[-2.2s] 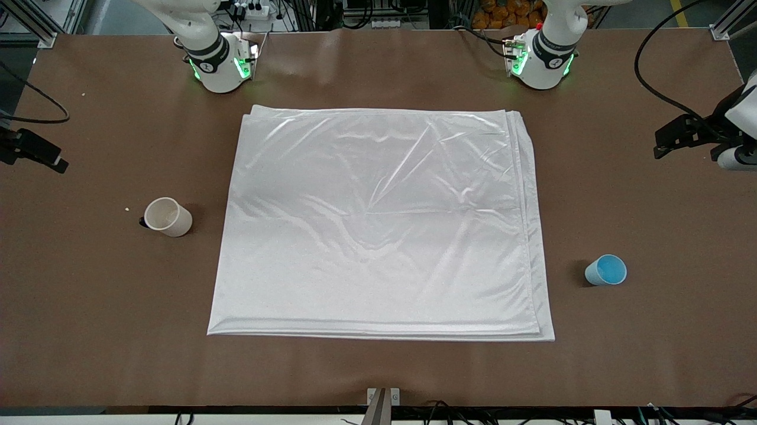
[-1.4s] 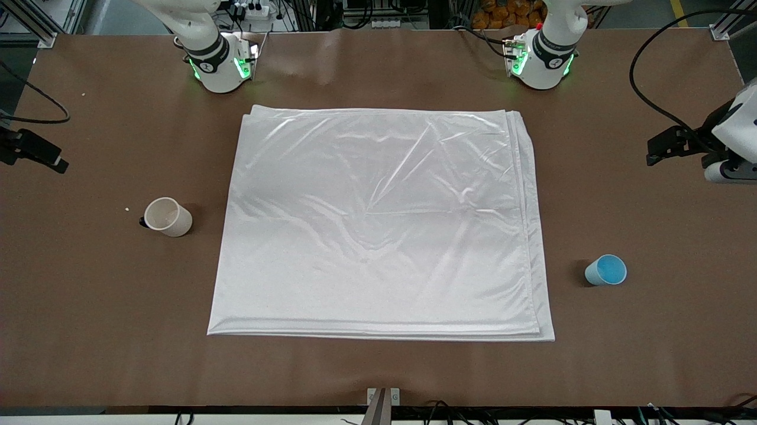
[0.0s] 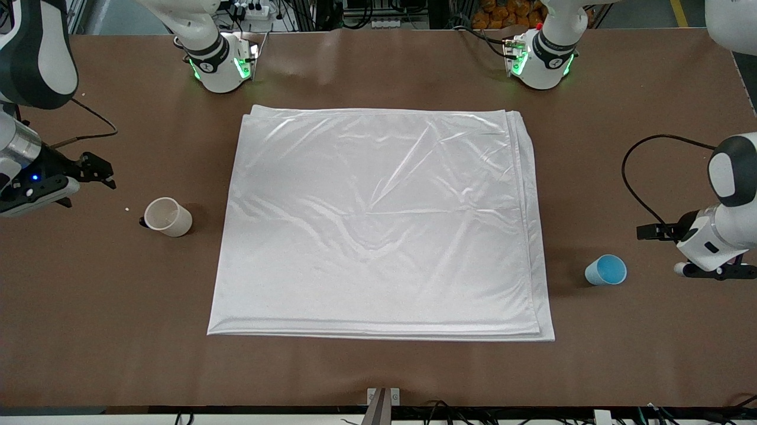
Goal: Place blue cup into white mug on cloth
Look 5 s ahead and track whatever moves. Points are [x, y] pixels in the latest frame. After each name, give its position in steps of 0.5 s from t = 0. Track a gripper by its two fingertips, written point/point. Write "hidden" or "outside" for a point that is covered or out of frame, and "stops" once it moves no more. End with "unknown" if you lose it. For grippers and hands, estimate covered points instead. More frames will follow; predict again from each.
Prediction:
white mug: [168, 217] [168, 217] [168, 217] [168, 217] [168, 217] [168, 217] [168, 217] [166, 220] [192, 221] [259, 215] [323, 207]
blue cup: [606, 270] [606, 270] [606, 270] [606, 270] [608, 270] [613, 269] [619, 268] [630, 266] [637, 266] [628, 267] [589, 262]
robot's left gripper: [641, 236]/[681, 237] [630, 257]/[667, 260] [618, 263]/[654, 266] [608, 270]/[642, 273] [609, 274]/[621, 275] [617, 277]/[619, 277] [626, 275]/[628, 275] [638, 272]/[640, 272] [645, 271]/[647, 271] [641, 272]/[643, 272] [602, 266]/[604, 266]
robot's right gripper: [71, 203]/[112, 186] [87, 220]/[118, 193] [95, 240]/[114, 208] [112, 252]/[119, 220] [129, 247]/[131, 218] [143, 242]/[144, 214] [147, 236]/[147, 219] [147, 233]/[147, 227] [161, 233]/[161, 227] [237, 227]/[238, 221] [304, 208]/[306, 201]

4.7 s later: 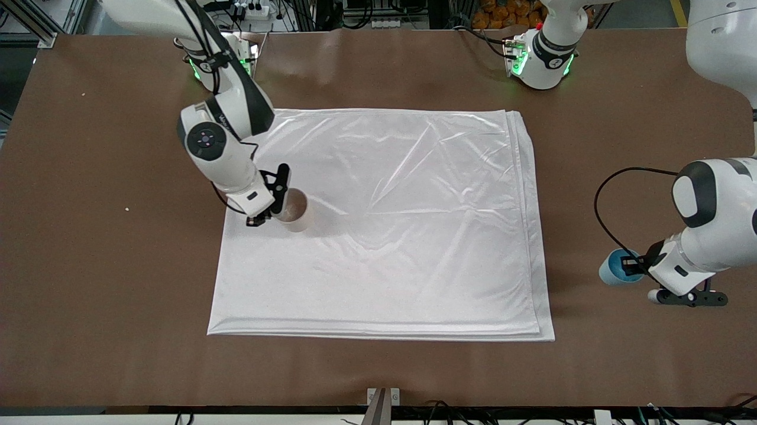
white mug: [292, 210] [344, 204] [359, 206] [367, 209] [366, 212] [364, 212] [363, 211] [364, 211] [365, 210] [367, 209] [374, 208]
blue cup: [621, 268] [568, 259] [508, 243] [457, 224] [422, 205] hidden [365, 185] [366, 190] [367, 198] [368, 205] hidden
robot's left gripper: [628, 272]/[630, 272] [573, 262]/[575, 262] [514, 247]/[516, 247] [461, 226]/[463, 225] [434, 209]/[436, 209] [410, 192]/[412, 192] [385, 184]/[387, 184] [376, 191]/[378, 191] [374, 199]/[376, 199] [378, 206]/[380, 206] [363, 204]/[384, 202]
robot's right gripper: [267, 217]/[268, 211] [316, 207]/[318, 201] [332, 206]/[334, 200] [339, 211]/[341, 205] [339, 219]/[345, 203] [310, 219]/[326, 190] [235, 199]/[263, 171] [158, 190]/[199, 165] [79, 179]/[130, 162] [36, 172]/[92, 164] [32, 169]/[83, 167]

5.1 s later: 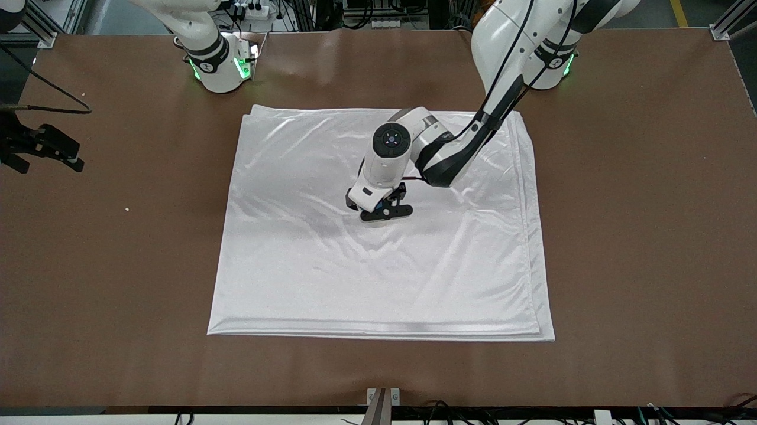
robot's left gripper: [360, 205]/[387, 201] [359, 212]/[392, 208] [370, 219]/[404, 212] [427, 250]/[461, 242] [500, 268]/[536, 261] [562, 258]/[601, 254] [593, 221]/[635, 218] [624, 207]/[669, 203] [638, 190]/[685, 185] [658, 165]/[709, 162] [665, 155]/[718, 154]
robot's right gripper: [29, 168]/[79, 167] [23, 166]/[73, 167] [24, 159]/[74, 161] [27, 159]/[76, 162] [27, 159]/[76, 162] [27, 159]/[76, 162] [27, 159]/[76, 162] [26, 159]/[75, 162] [19, 159]/[68, 163] stops

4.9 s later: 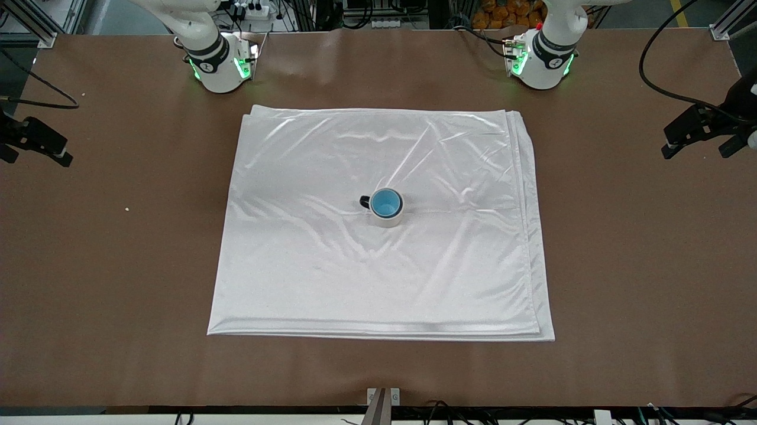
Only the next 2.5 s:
robot's right gripper: [17, 158]/[68, 162] [25, 159]/[75, 162] [25, 159]/[75, 162] [6, 156]/[55, 162] stops

